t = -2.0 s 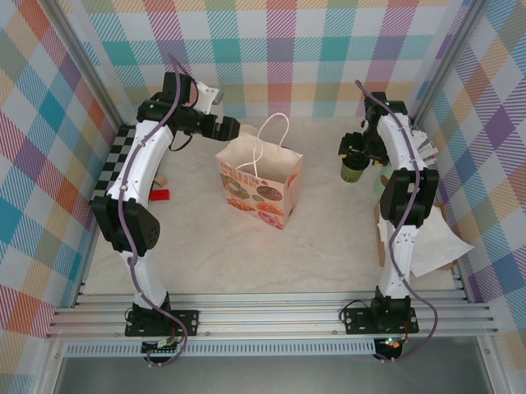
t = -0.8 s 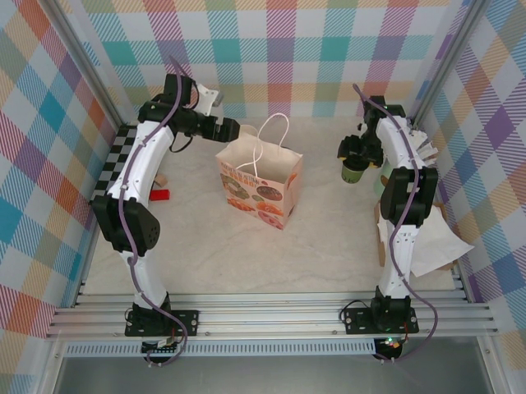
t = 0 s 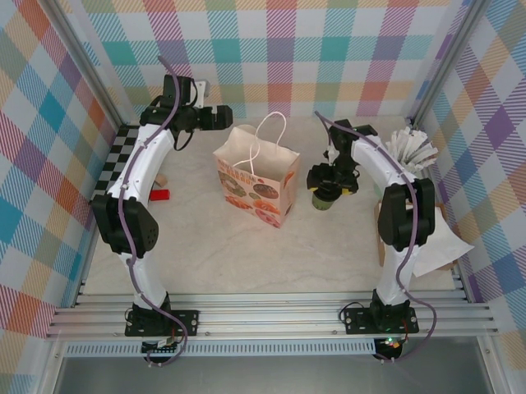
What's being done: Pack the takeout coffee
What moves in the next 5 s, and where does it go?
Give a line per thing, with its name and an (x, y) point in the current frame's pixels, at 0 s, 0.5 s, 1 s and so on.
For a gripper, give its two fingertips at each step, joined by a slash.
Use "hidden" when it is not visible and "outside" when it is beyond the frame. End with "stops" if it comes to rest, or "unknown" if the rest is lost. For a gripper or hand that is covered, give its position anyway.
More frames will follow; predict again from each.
green coffee cup with black lid: (325, 196) (327, 197) (328, 197) (328, 197) (328, 197) (328, 197) (329, 197) (330, 198) (331, 191) (332, 175) (333, 159)
robot's left gripper: (200, 118)/(227, 117) (197, 116)/(225, 114) (196, 119)/(223, 116) (195, 120)/(223, 117) (194, 122)/(222, 119) (194, 122)/(222, 119) (195, 122)/(223, 119) (195, 122)/(223, 120) (196, 122)/(223, 120) (199, 121)/(226, 119) (216, 127)/(238, 131)
robot's right gripper: (313, 190)/(339, 193) (315, 188)/(344, 189) (315, 188)/(343, 187) (316, 191)/(344, 189) (315, 194)/(343, 191) (316, 196)/(343, 191) (318, 197)/(343, 193) (318, 198)/(344, 193) (320, 198)/(344, 193) (325, 195)/(349, 189) (328, 168)/(354, 162)

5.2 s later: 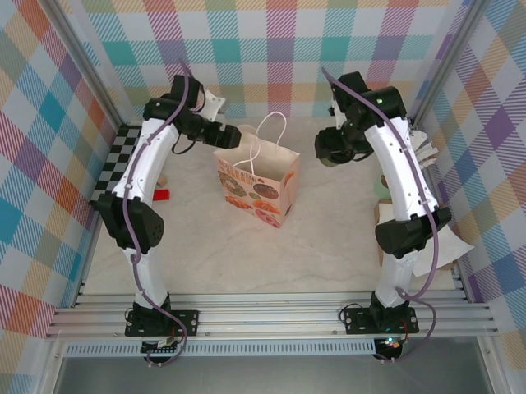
green coffee cup with black lid: (334, 153) (317, 142) (318, 129) (282, 118) (274, 158) (272, 161) (270, 164) (273, 167) (276, 170) (277, 173) (277, 177)
printed paper bag with handles: (258, 176) (265, 179) (269, 180) (271, 180) (275, 180) (277, 180) (279, 180) (283, 179) stops
robot's left gripper: (218, 137)/(239, 142) (239, 142)/(240, 143) (249, 141)/(249, 141) (248, 140)/(248, 140) (254, 139)/(254, 139) (261, 138)/(261, 138) (261, 136)/(261, 136) (268, 138)/(268, 138) (268, 139)/(268, 139) (267, 133)/(267, 133) (253, 128)/(258, 126)
robot's right gripper: (324, 154)/(353, 150) (304, 140)/(333, 140) (302, 136)/(332, 135) (278, 129)/(307, 123) (269, 161)/(295, 155) (263, 168)/(288, 160) (264, 168)/(289, 156) (264, 176)/(289, 165) (274, 173)/(299, 165) (274, 187)/(297, 176) (274, 190)/(296, 179)

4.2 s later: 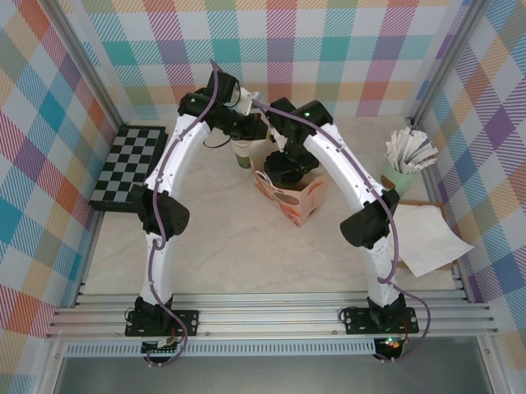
green coffee cup with black lid: (277, 172) (277, 175) (277, 178) (277, 181) (277, 181) (277, 181) (277, 182) (277, 184) stops
robot's left gripper: (268, 136)/(268, 136) (268, 133)/(269, 133) (247, 133)/(256, 130) (249, 145)/(259, 144) (254, 146)/(254, 146) stops
robot's right gripper: (276, 179)/(300, 171) (275, 190)/(297, 179) (273, 192)/(294, 181) (275, 197)/(296, 186) (278, 195)/(300, 185) (276, 196)/(299, 187) (277, 198)/(301, 190) (276, 200)/(300, 193) (276, 200)/(301, 193) (280, 205)/(304, 198) (283, 202)/(308, 194)

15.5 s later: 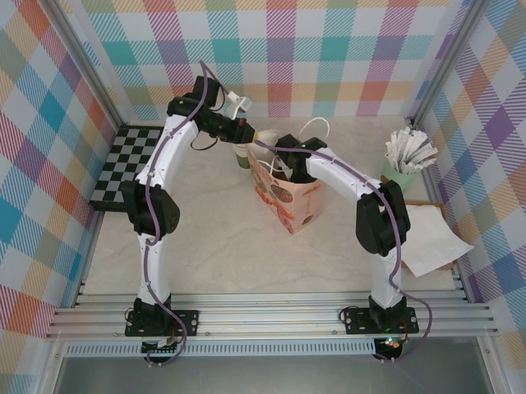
robot's left gripper: (257, 139)/(257, 139) (256, 139)/(256, 139) (255, 139)/(255, 139) (255, 139)/(255, 139) (255, 139)/(255, 139) (255, 139)/(255, 139) (255, 139)/(255, 139) (258, 141)/(258, 141) (251, 139)/(264, 143) (252, 137)/(270, 145) (251, 136)/(270, 145)
robot's right gripper: (288, 208)/(309, 199) (286, 203)/(307, 194) (286, 202)/(307, 193) (284, 200)/(305, 191) (284, 200)/(305, 191) (282, 199)/(305, 189) (281, 195)/(305, 186) (280, 193)/(305, 183) (279, 190)/(304, 181) (278, 186)/(303, 177) (277, 185)/(304, 176)

